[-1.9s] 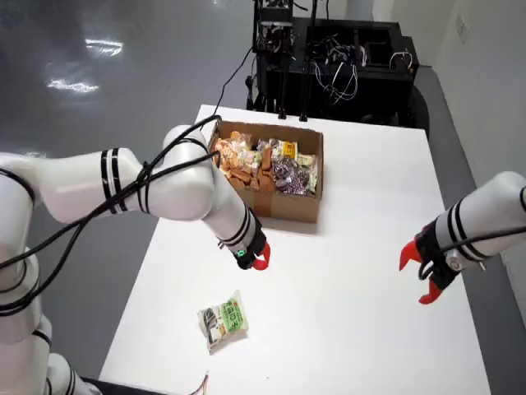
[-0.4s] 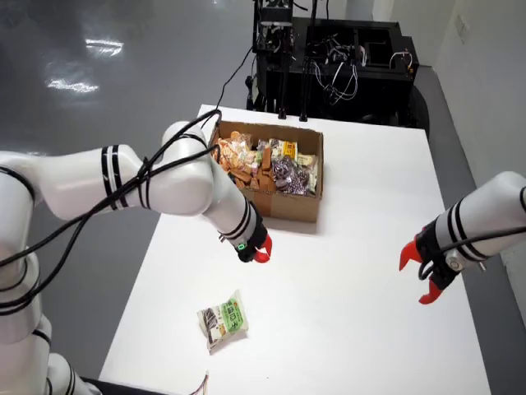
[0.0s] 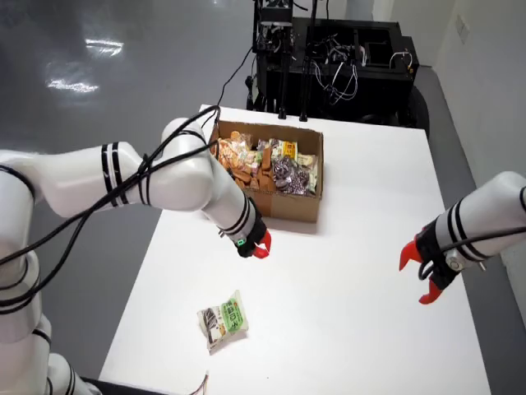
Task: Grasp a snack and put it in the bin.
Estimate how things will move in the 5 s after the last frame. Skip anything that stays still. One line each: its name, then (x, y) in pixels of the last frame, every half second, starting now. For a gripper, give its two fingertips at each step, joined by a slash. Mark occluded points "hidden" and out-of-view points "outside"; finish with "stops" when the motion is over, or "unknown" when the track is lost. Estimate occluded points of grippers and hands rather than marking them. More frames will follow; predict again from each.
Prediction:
left gripper: (268, 253)/(269, 250) (257, 236)/(258, 230) (238, 223)/(239, 204) (228, 247)/(228, 223) (222, 273)/(222, 246) (223, 298)/(223, 270) (224, 318)/(224, 289) (225, 330)/(225, 301) (226, 339)/(226, 309) (226, 342)/(226, 312) (227, 340)/(227, 315)

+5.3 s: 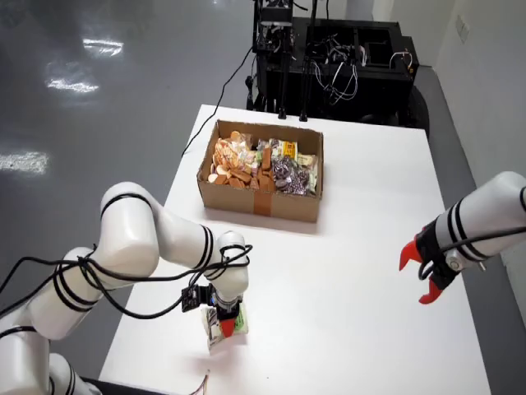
green and white snack bag: (224, 323) (227, 319) (226, 320) (226, 319) (226, 318) (225, 314) (228, 301) (243, 266) (253, 215) (264, 177) (264, 160)
left gripper: (228, 336)/(228, 318) (232, 329)/(232, 315) (229, 330)/(229, 304) (229, 330)/(229, 305) (229, 330)/(229, 310) (228, 324)/(228, 313) (231, 308)/(231, 301) (244, 273)/(244, 266) (253, 221)/(253, 215) (263, 181)/(264, 175) (262, 164)/(265, 156)

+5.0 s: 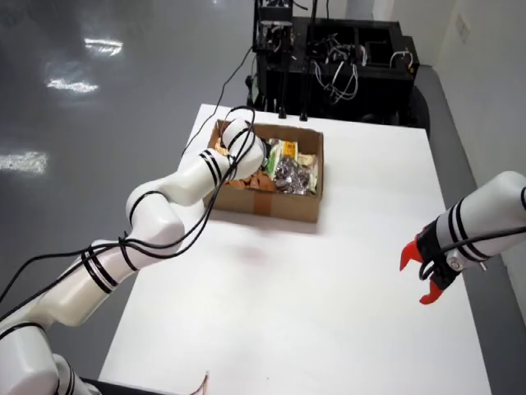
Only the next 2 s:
green and white snack bag: (264, 160) (262, 182) stops
left gripper: (262, 164)/(265, 156) (256, 171)/(265, 148) (259, 176)/(267, 154) (263, 179)/(271, 158) (264, 185)/(271, 164)

